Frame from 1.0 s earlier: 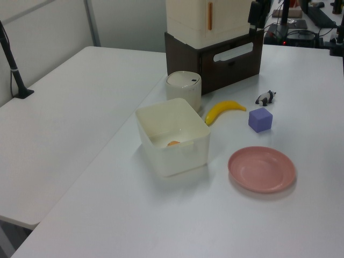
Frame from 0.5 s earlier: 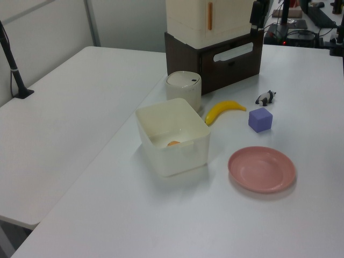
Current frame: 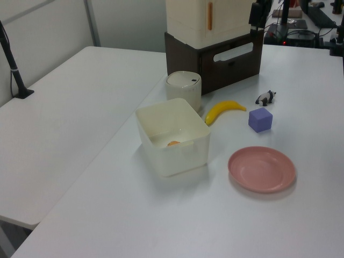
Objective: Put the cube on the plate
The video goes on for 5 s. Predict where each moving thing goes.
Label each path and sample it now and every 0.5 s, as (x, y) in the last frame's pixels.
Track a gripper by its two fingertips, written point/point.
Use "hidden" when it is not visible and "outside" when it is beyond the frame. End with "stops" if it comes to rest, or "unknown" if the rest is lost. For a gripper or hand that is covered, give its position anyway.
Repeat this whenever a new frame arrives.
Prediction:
purple cube: (261, 120) (261, 120) (261, 120) (261, 120) (261, 120) (261, 120) (261, 120) (261, 120) (260, 121) (259, 123) (259, 128)
gripper: (262, 28)/(253, 36) (263, 29)/(255, 40) (263, 28)/(256, 38) (271, 25)/(266, 33) (268, 43)/(265, 54) (266, 68)/(267, 82) (265, 88)/(267, 104) (262, 107)/(267, 124) (263, 113)/(268, 126) (262, 118)/(264, 129) (262, 120)/(265, 133)

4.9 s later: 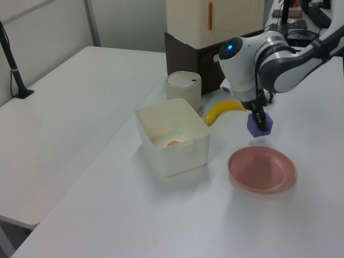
purple cube: (260, 125) (256, 137) (255, 150) (255, 155) stops
gripper: (263, 118)/(266, 130) (261, 129)/(262, 143) (260, 130)/(260, 152) (259, 130)/(260, 154) (251, 97)/(246, 118) (258, 36)/(247, 46) (273, 15)/(259, 22) (274, 14)/(264, 21) (274, 14)/(265, 22) (272, 20)/(264, 28) (271, 23)/(263, 31)

